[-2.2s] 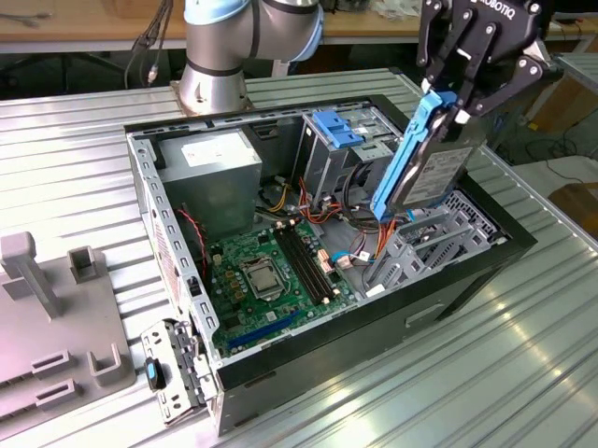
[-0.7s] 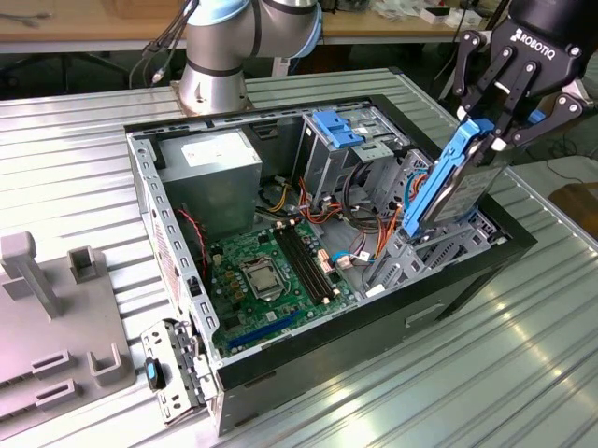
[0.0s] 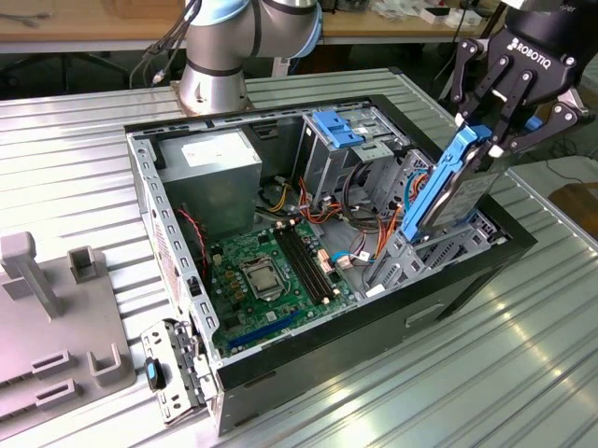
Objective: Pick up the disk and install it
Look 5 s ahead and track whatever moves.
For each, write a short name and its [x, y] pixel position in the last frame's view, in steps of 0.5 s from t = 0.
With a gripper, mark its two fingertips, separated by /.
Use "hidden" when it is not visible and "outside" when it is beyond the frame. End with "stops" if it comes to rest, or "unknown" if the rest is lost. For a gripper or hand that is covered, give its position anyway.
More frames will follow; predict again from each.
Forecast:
hard disk in blue caddy: [465, 182] [464, 184] [463, 186] [462, 188] [461, 189] [460, 191] [459, 193] [458, 194] [457, 195] stops
gripper: [462, 148]/[480, 164] [461, 151]/[479, 167] [460, 153]/[478, 169] [459, 156]/[476, 172] [458, 158]/[475, 174] [456, 160]/[474, 176] [456, 162]/[473, 178] [455, 163]/[472, 179] [454, 165]/[471, 181] stops

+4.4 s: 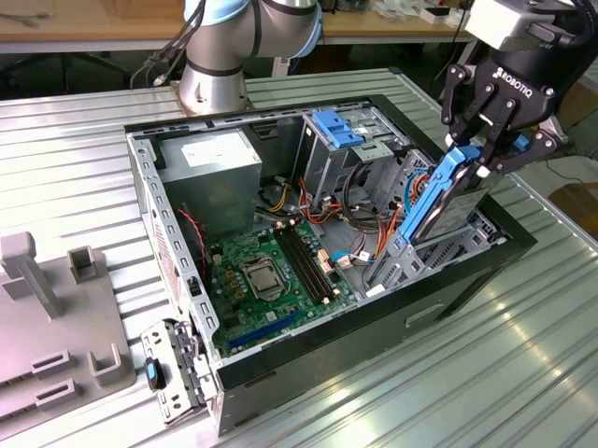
hard disk in blue caddy: [456, 197] [455, 198] [454, 199] [453, 201] [452, 202] [451, 203] [450, 205] [449, 206] stops
gripper: [453, 167]/[469, 183] [452, 168]/[468, 184] [451, 170]/[467, 186] [450, 171]/[466, 187] [449, 173]/[465, 189] [448, 175]/[464, 190] [447, 176]/[463, 192] [446, 178]/[462, 193] [445, 179]/[461, 195] stops

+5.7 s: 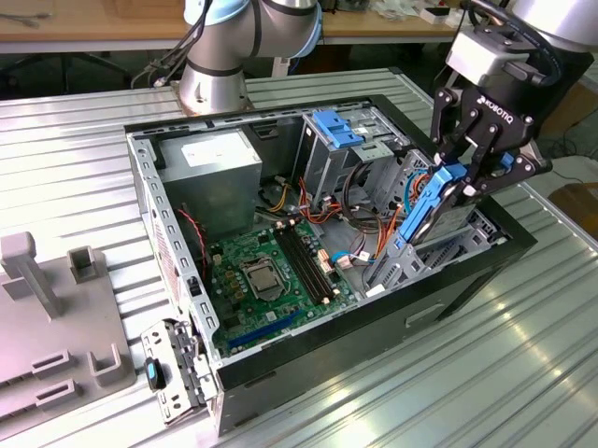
hard disk in blue caddy: [446, 211] [444, 212] [443, 213] [443, 214] [442, 215] [438, 219] [430, 229] [423, 239] [415, 248] stops
gripper: [442, 183]/[458, 199] [441, 185]/[457, 201] [440, 186]/[456, 202] [440, 188]/[455, 203] [439, 189]/[454, 205] [438, 190]/[453, 206] [438, 190]/[454, 207] [437, 189]/[457, 209] [443, 196]/[450, 203] [454, 198]/[454, 199] [456, 201]/[456, 201]

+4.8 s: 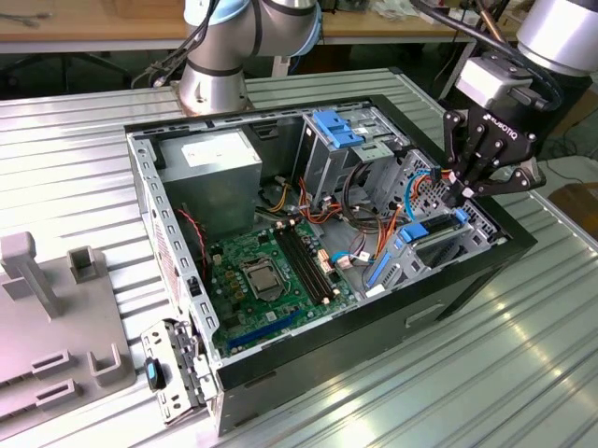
gripper: [456, 200]/[457, 200] [455, 202]/[456, 203] [455, 202]/[456, 203] [455, 202]/[456, 203] [465, 199]/[465, 200] [472, 197]/[472, 197] [472, 197]/[472, 197] [473, 196]/[473, 197] [474, 190]/[474, 190] [468, 181]/[468, 181] [466, 178]/[466, 178]

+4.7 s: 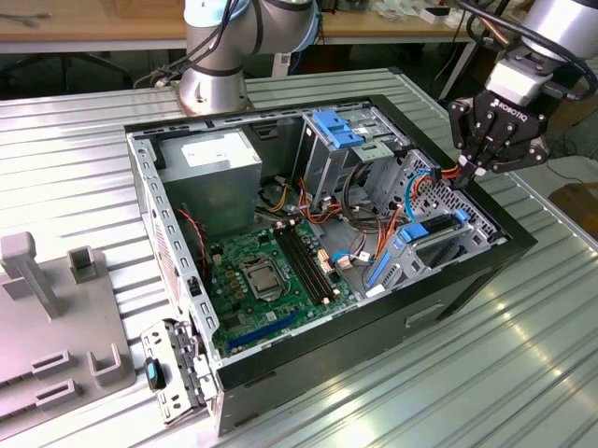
gripper: [466, 179]/[466, 179] [465, 178]/[466, 178] [459, 169]/[459, 170] [458, 169]/[459, 169] [458, 169]/[459, 169] [459, 167]/[459, 167] [460, 161]/[460, 162] [462, 158]/[463, 158] stops

